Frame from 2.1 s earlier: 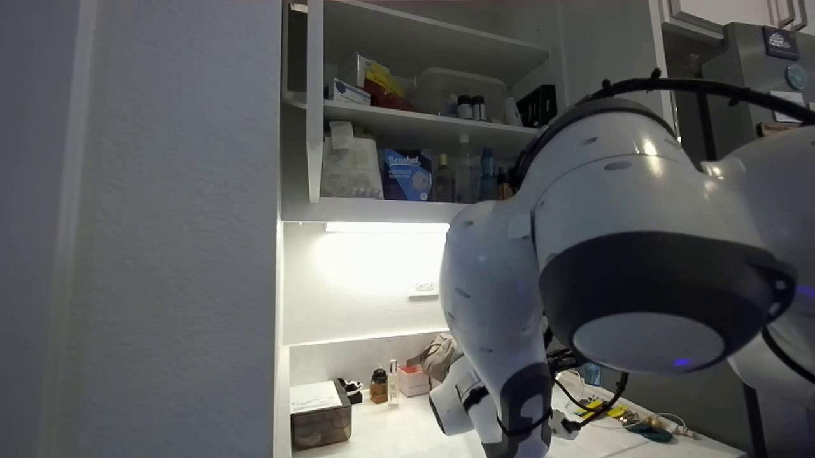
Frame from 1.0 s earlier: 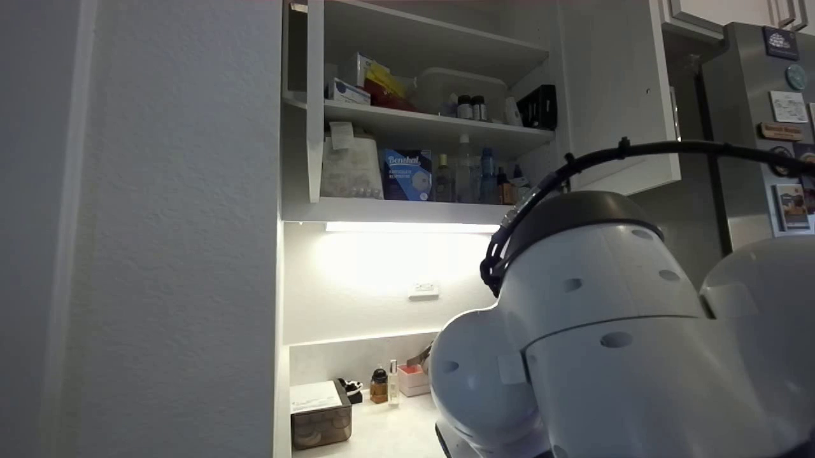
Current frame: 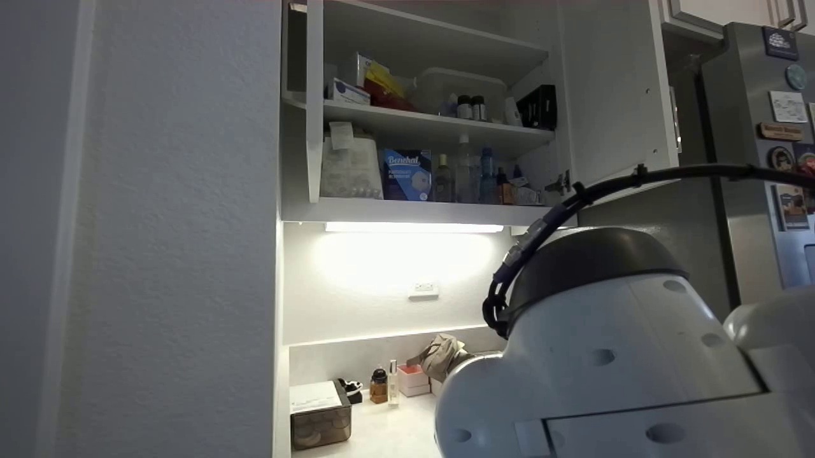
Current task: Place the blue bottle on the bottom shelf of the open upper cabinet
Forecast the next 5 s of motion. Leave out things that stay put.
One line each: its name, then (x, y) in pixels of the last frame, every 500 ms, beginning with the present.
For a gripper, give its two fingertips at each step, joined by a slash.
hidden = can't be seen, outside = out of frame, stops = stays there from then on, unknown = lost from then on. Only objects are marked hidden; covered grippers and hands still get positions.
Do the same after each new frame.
gripper: (590, 364)/(578, 365) (593, 365)/(581, 366) (595, 367)/(583, 367) (602, 369)/(575, 370) (609, 375)/(578, 375) (601, 344)/(574, 348) (591, 308)/(564, 317) (584, 318)/(556, 330) (585, 317)/(553, 331) (597, 316)/(559, 333) (635, 312)/(597, 338)

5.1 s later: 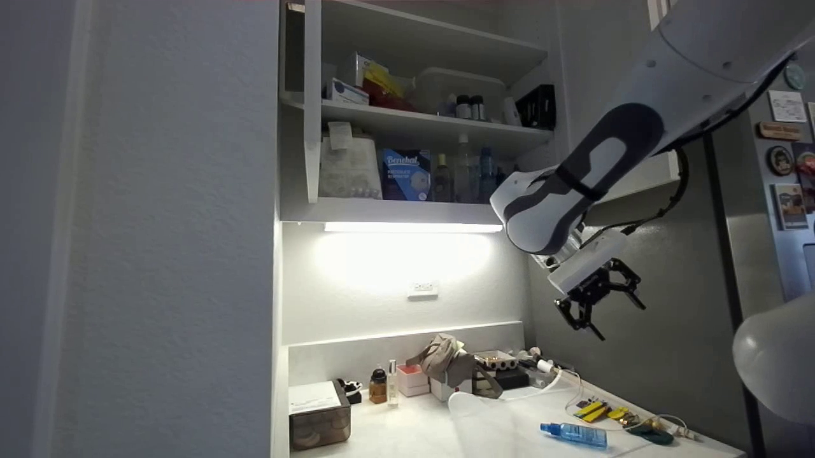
gripper: (639, 310)/(602, 337) (617, 325)/(584, 350) (588, 350)/(557, 373) (587, 351)/(557, 374) (571, 359)/(548, 385) (563, 381)/(547, 407) (538, 392)/(525, 417) (537, 397)/(529, 421) (539, 404)/(539, 431) (540, 406)/(539, 435) (550, 411)/(547, 441)

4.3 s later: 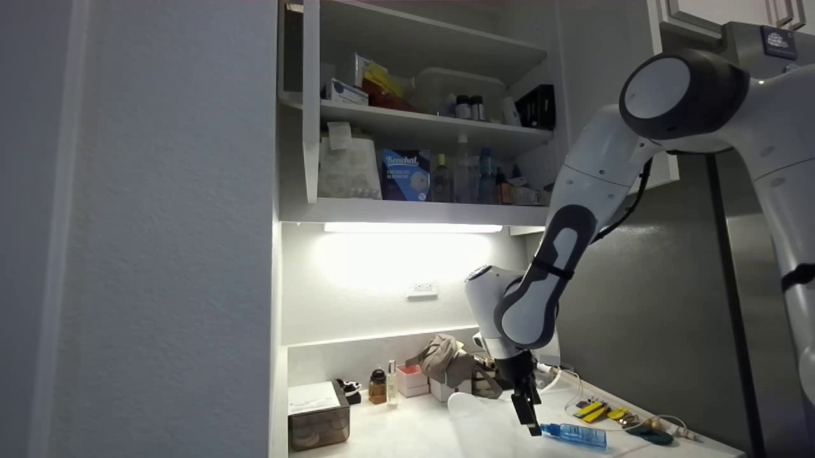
blue spray bottle: (577, 434) (577, 434) (577, 434) (577, 434) (577, 434) (577, 434) (577, 434) (577, 434) (572, 430) (564, 419) (555, 409)
gripper: (536, 404)/(537, 432) (549, 410)/(546, 440) (551, 414)/(547, 444) (549, 416)/(546, 442) (551, 414)/(550, 435) (541, 417)/(540, 433) (546, 423)/(546, 435) (551, 429)/(551, 435) (550, 428)/(550, 434) (538, 403)/(536, 409) (535, 390)/(530, 395)

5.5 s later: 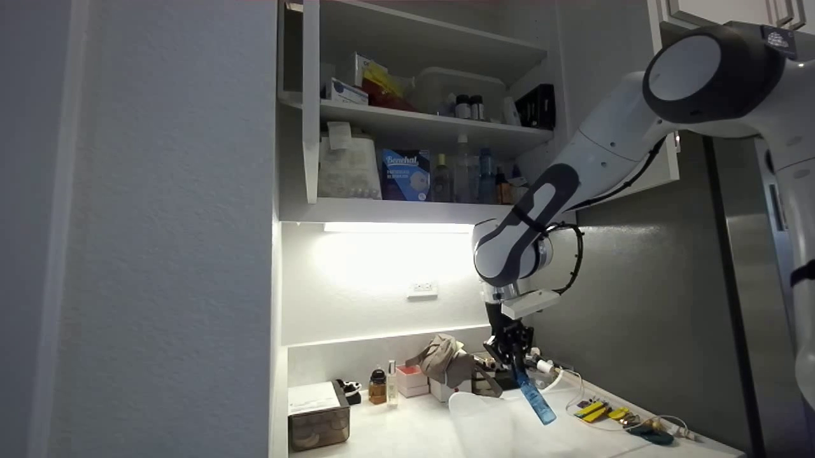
blue spray bottle: (535, 398) (521, 374) (534, 375) (550, 381) (564, 392) (561, 392) (559, 395) (567, 417) stops
gripper: (522, 374)/(515, 378) (513, 350)/(505, 353) (521, 336)/(511, 339) (552, 354)/(541, 356) (565, 363)/(553, 363) (561, 355)/(550, 354) (564, 370)/(552, 368) (572, 389)/(560, 387) (573, 392)/(561, 390) (586, 398)/(552, 393) (592, 400)/(547, 398)

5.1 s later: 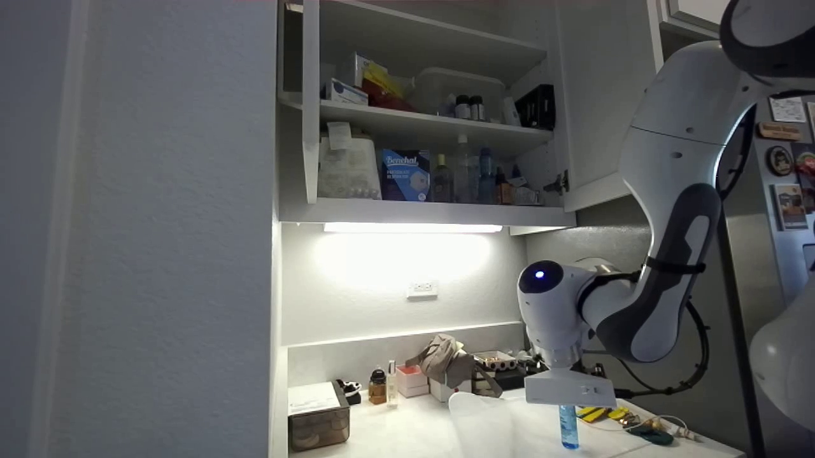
blue spray bottle: (569, 421) (569, 421) (569, 421) (569, 421) (569, 421) (569, 421) (569, 421) (578, 422) (578, 421) (575, 391) (556, 344)
gripper: (591, 401)/(546, 399) (579, 403)/(535, 408) (583, 415)/(542, 427) (593, 420)/(553, 434) (596, 412)/(556, 425) (595, 410)/(554, 421) (593, 410)/(556, 419) (581, 419)/(565, 423) (582, 419)/(567, 422) (586, 394)/(571, 397) (551, 342)/(537, 344)

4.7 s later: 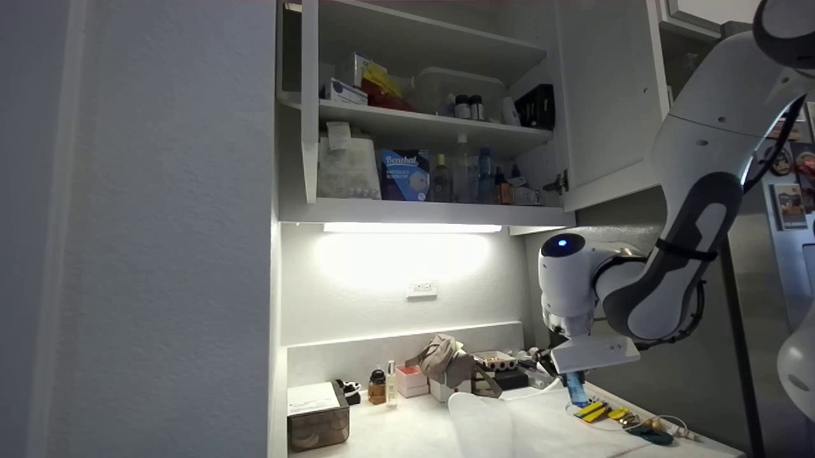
blue spray bottle: (574, 382) (547, 326) (522, 273) (508, 239) (495, 208) (484, 195) (472, 185) (460, 184) (447, 182) stops
gripper: (578, 379)/(564, 382) (540, 323)/(526, 324) (527, 273)/(513, 274) (515, 237)/(502, 237) (500, 212)/(488, 212) (485, 196)/(474, 196) (479, 189)/(467, 189) (465, 184)/(453, 184) (452, 193)/(441, 192) (451, 194)/(440, 194) (459, 196)/(433, 196)

